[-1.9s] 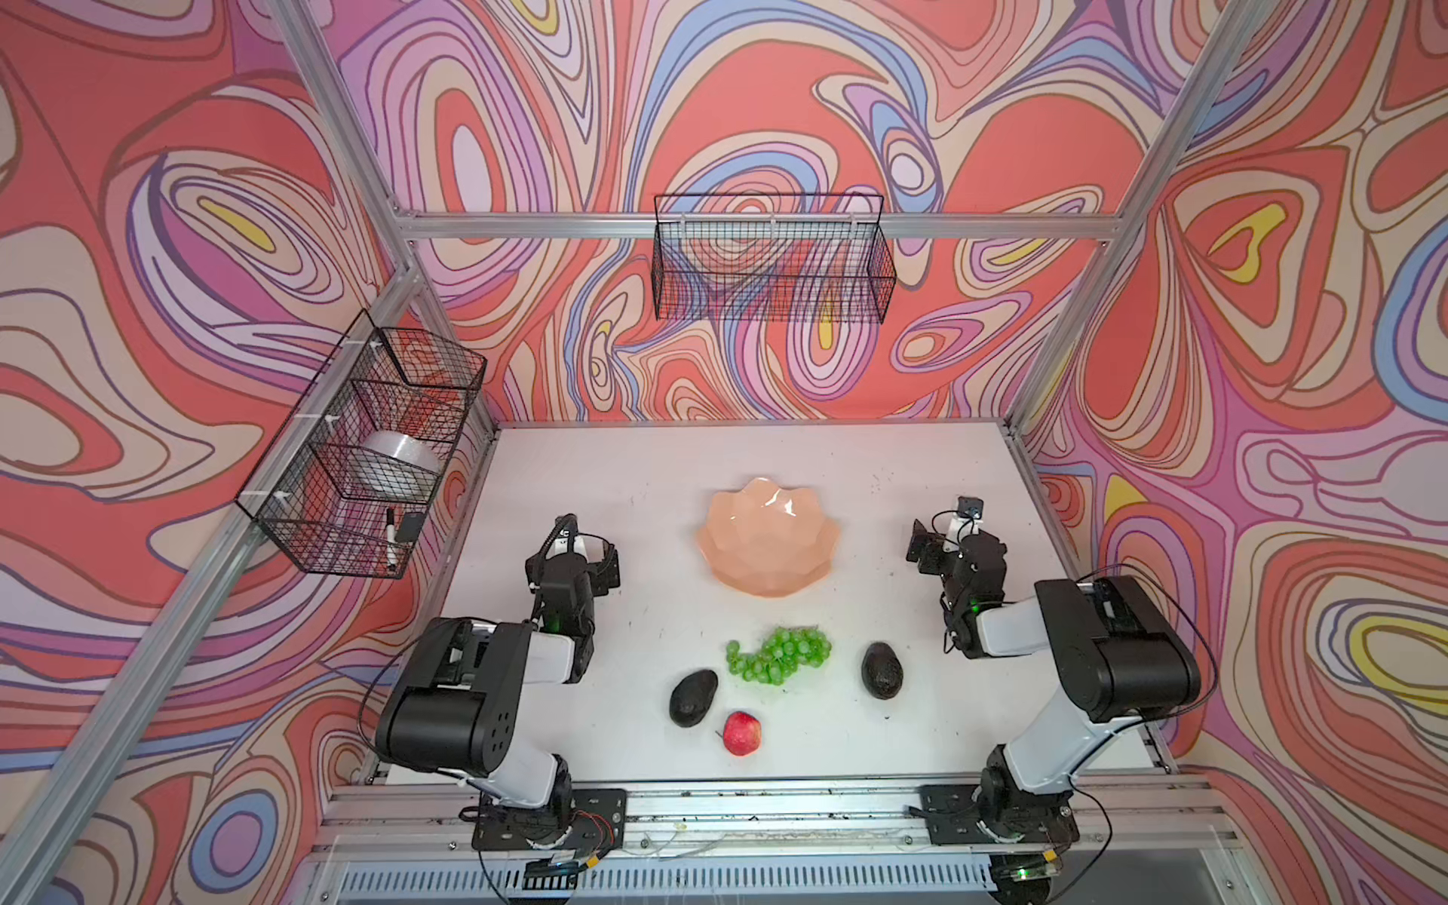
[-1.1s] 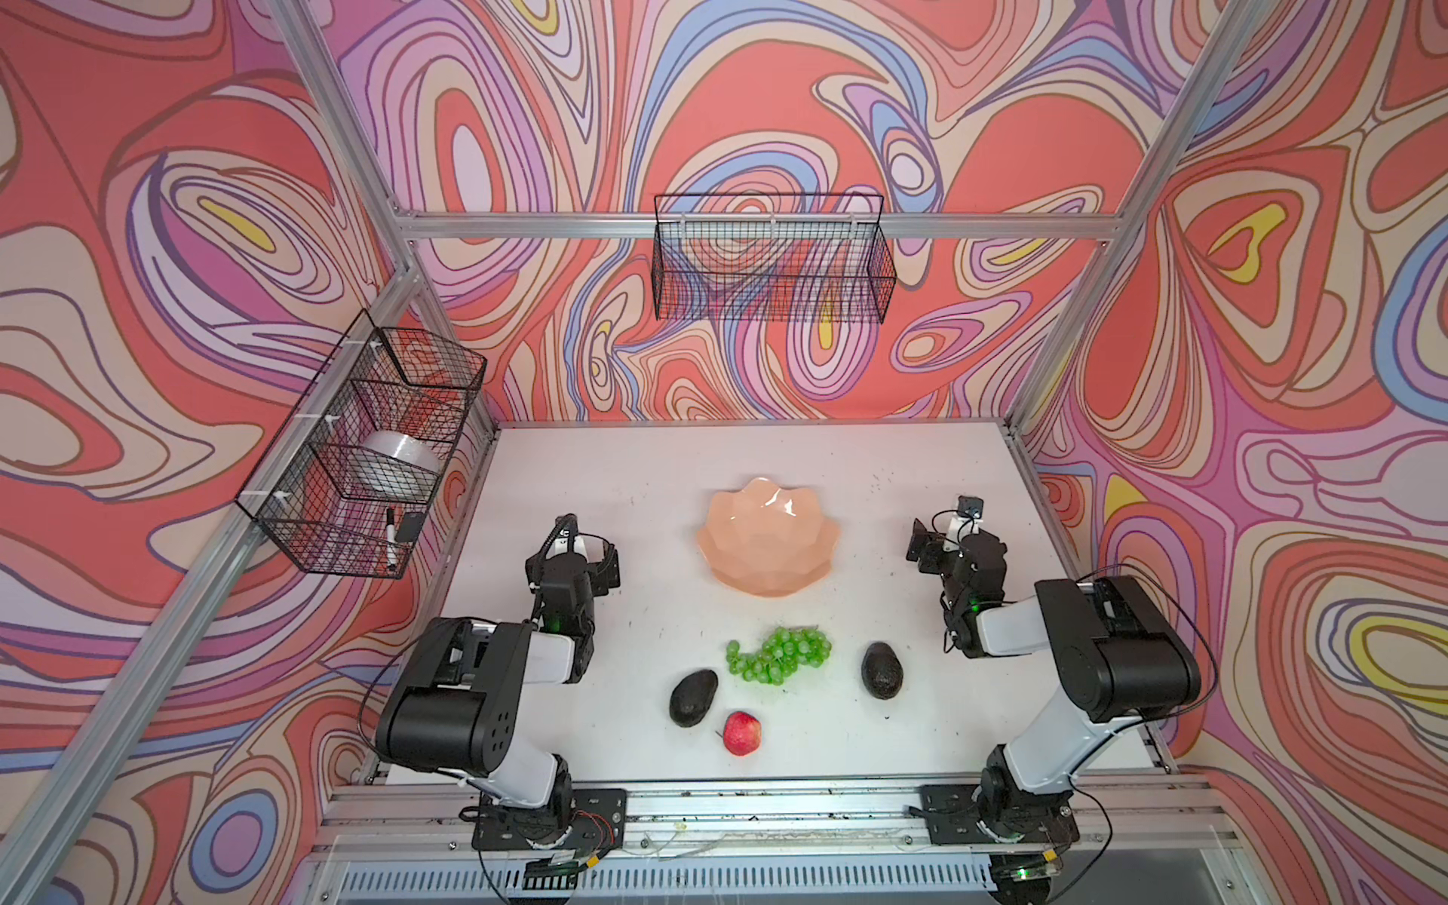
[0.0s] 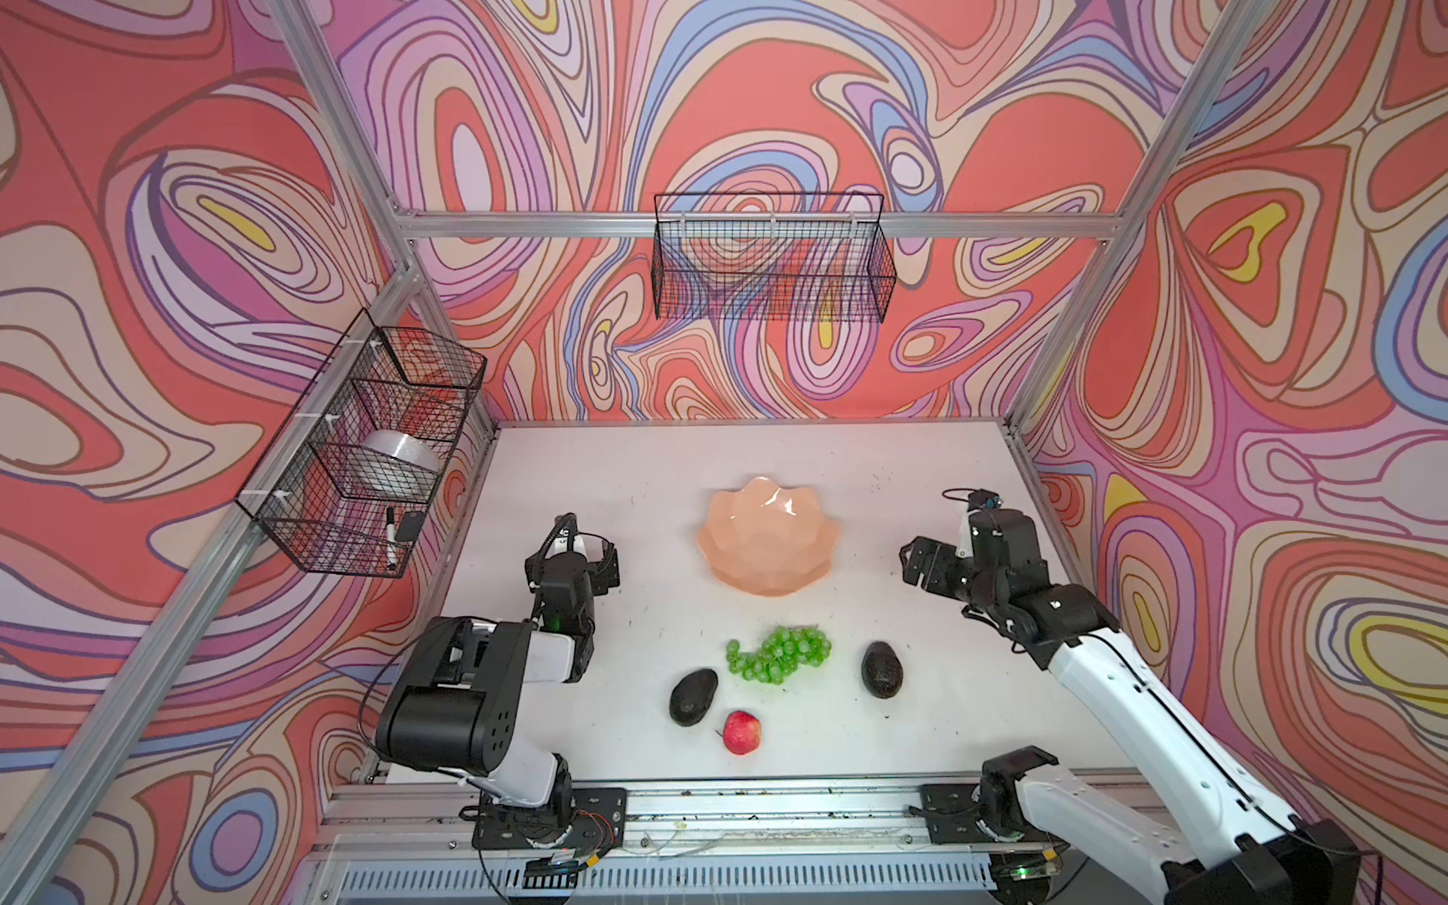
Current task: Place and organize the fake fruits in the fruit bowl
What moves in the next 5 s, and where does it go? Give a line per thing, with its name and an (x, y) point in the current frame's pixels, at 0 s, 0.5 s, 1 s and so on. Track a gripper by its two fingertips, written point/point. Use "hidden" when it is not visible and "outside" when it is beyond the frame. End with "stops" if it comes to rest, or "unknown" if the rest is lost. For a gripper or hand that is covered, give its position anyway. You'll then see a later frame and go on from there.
dark avocado: (882, 670) (882, 670) (882, 670) (842, 563) (765, 538) stops
right gripper: (905, 566)/(937, 548) (873, 686)/(880, 631) (873, 683)/(876, 649) (835, 581)/(837, 545) (756, 554)/(756, 520) (747, 559)/(744, 525) (757, 568)/(755, 528) (768, 578)/(766, 531) (743, 706)/(735, 651) (732, 761)/(724, 711) (736, 751)/(728, 711)

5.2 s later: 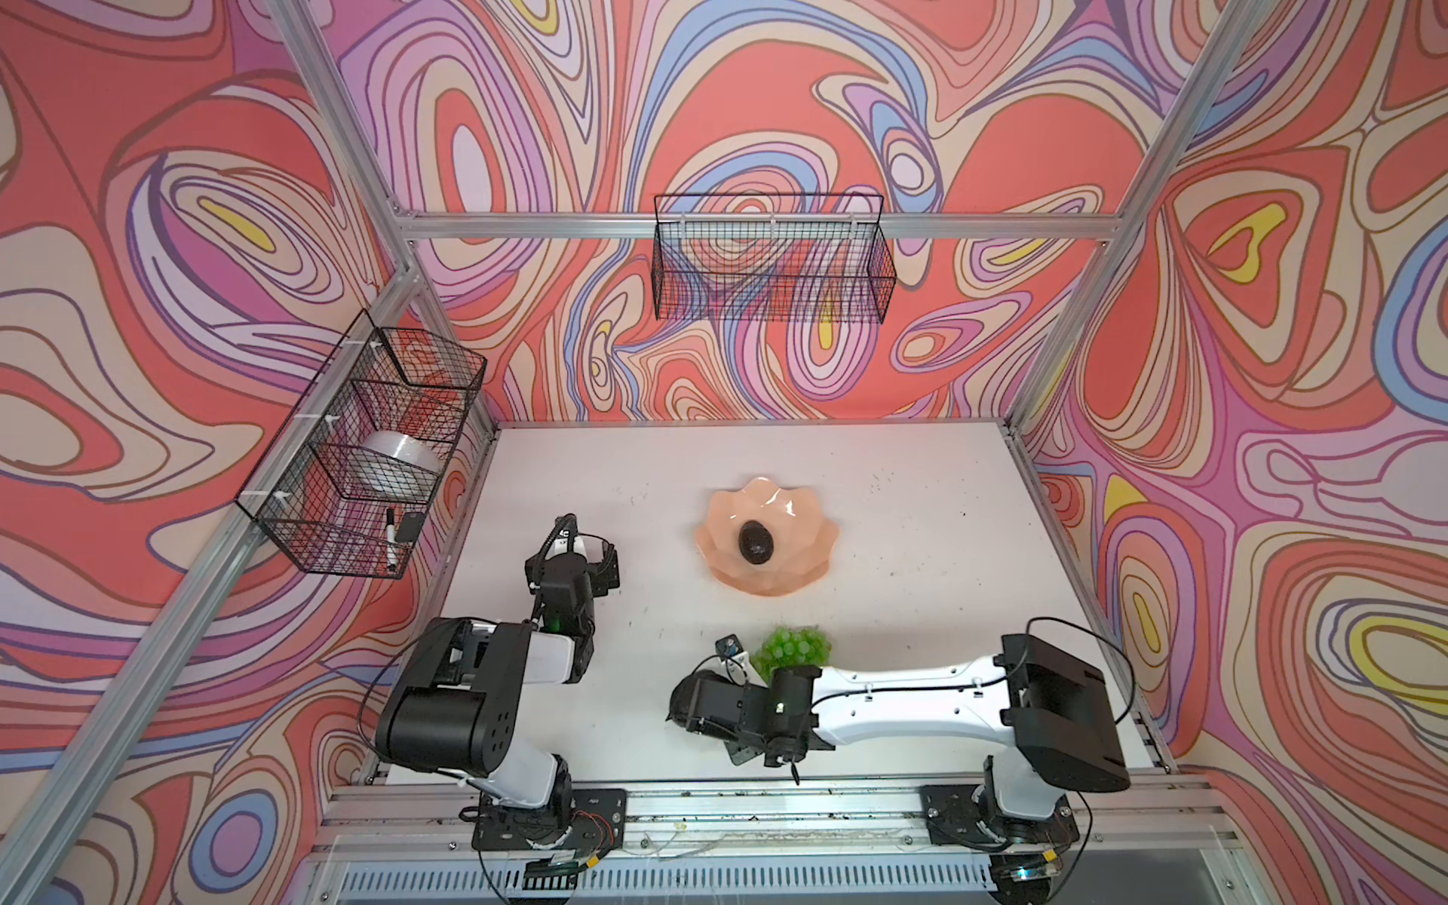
right gripper: (738, 747)/(728, 708) (788, 634)/(784, 602) (784, 560)/(781, 528) (779, 544)/(776, 512) (781, 542)/(777, 506) (765, 592)/(761, 549) (713, 698)/(704, 648) (686, 722)/(677, 677) (680, 713)/(673, 677) (709, 657)/(700, 623) (755, 556)/(745, 524)

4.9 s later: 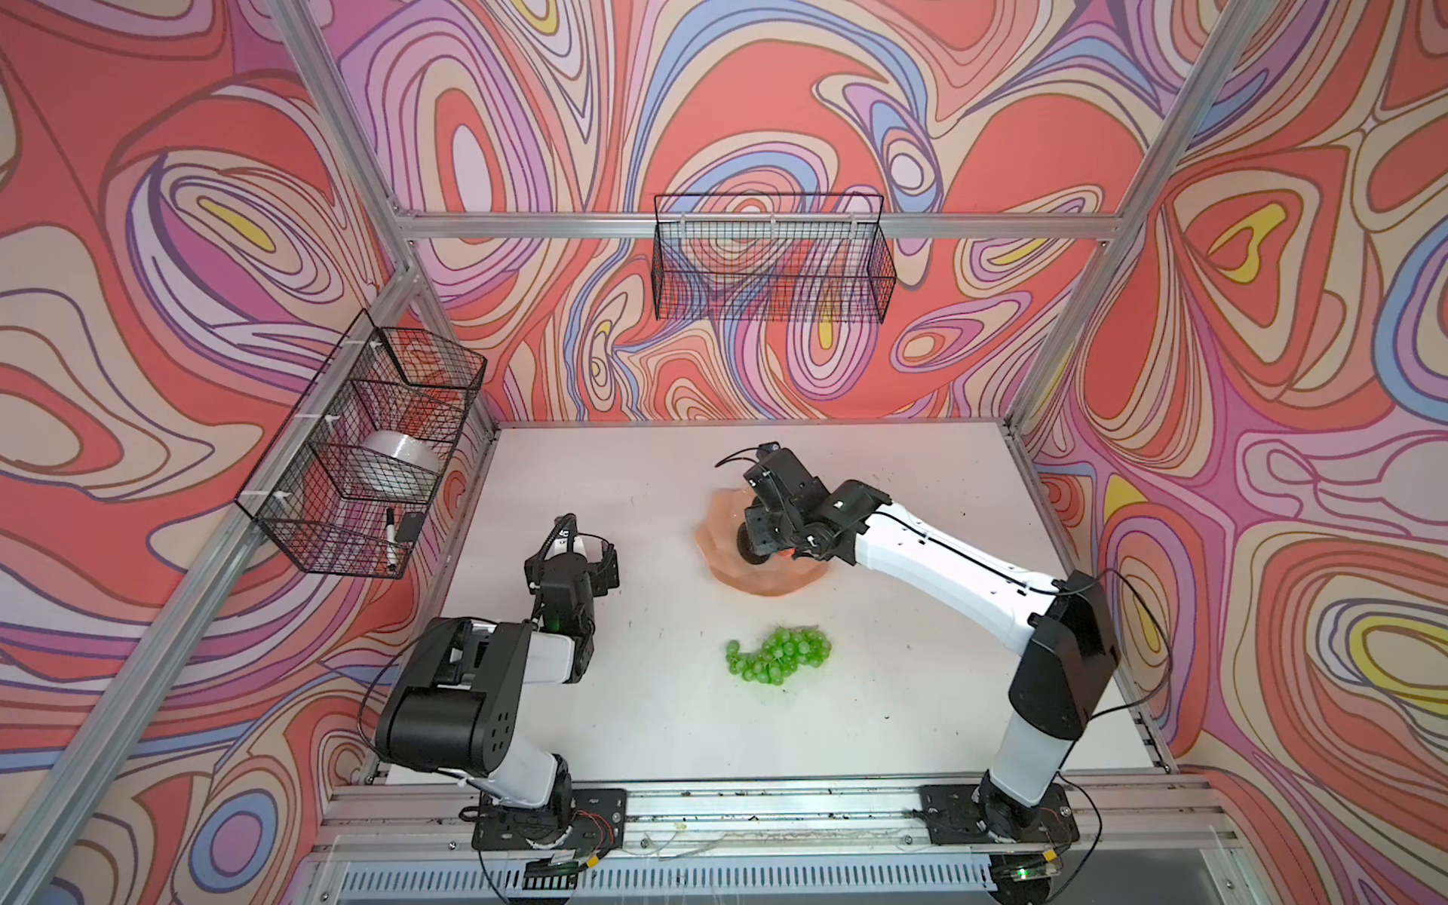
green grape bunch: (778, 656) (778, 656) (778, 656) (778, 656) (778, 656) (778, 656) (778, 656) (778, 656) (776, 657) (774, 658) (755, 601)
right gripper: (760, 552)/(751, 518) (742, 568)/(726, 538) (743, 578)/(725, 548) (746, 588)/(726, 556) (749, 580)/(724, 544) (810, 647)/(785, 613) (812, 679)/(785, 645) (797, 683)/(772, 651) (795, 677)/(774, 651) (794, 670)/(776, 649) (784, 617)/(765, 597)

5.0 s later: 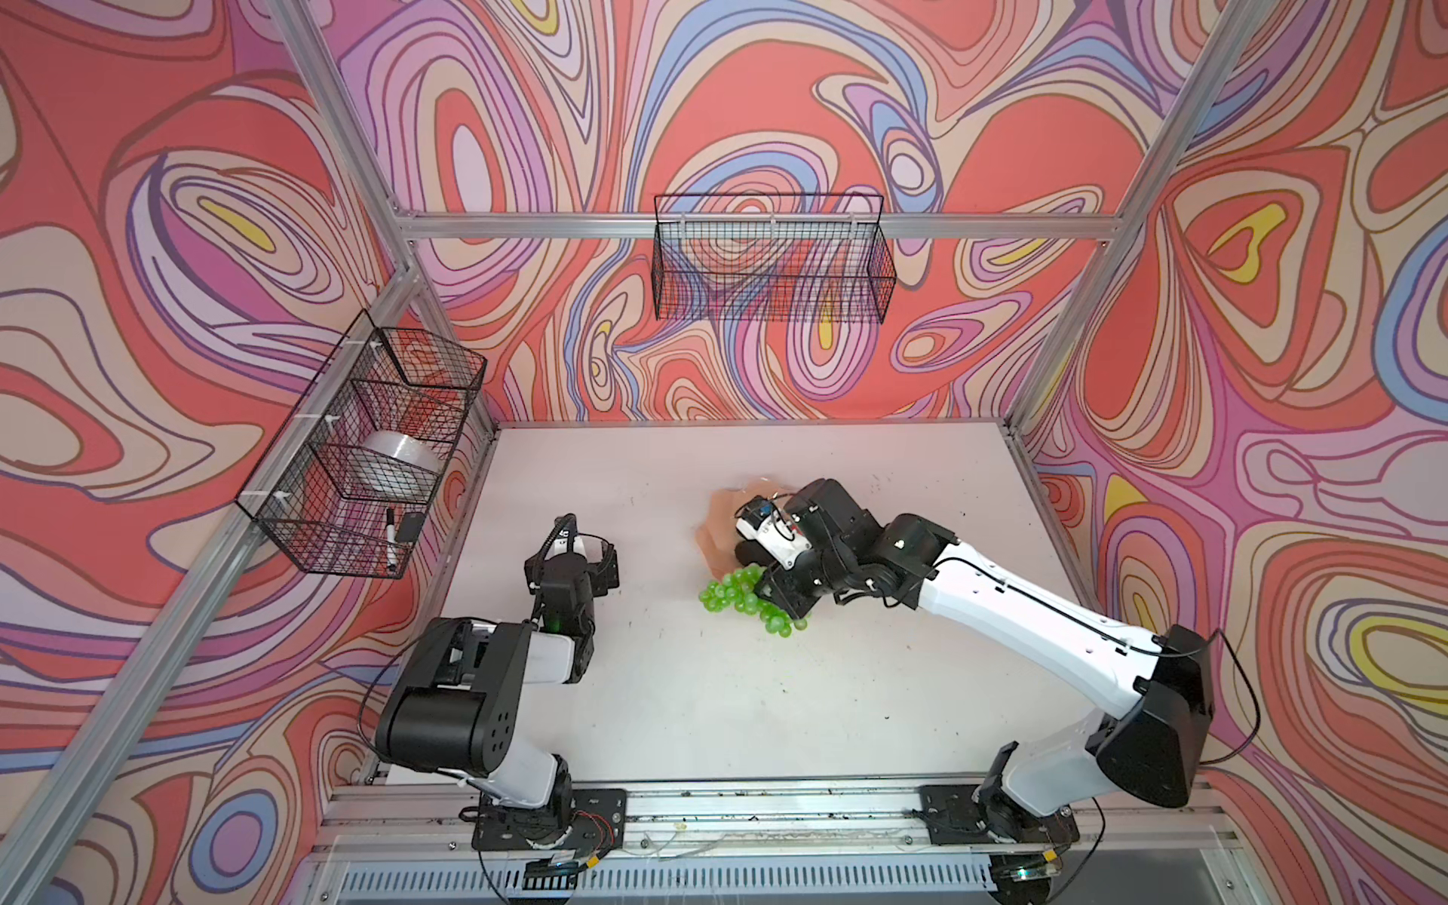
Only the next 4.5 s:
green grape bunch: (753, 597) (775, 553) (762, 564) (757, 568) (752, 568) stops
right gripper: (783, 613)/(765, 593) (795, 563)/(777, 545) (777, 572)/(759, 553) (774, 576)/(752, 556) (772, 574)/(747, 551) (781, 571)/(758, 548) (829, 562)/(836, 553) (877, 553)/(914, 557) (904, 545)/(959, 557) (918, 537)/(982, 553)

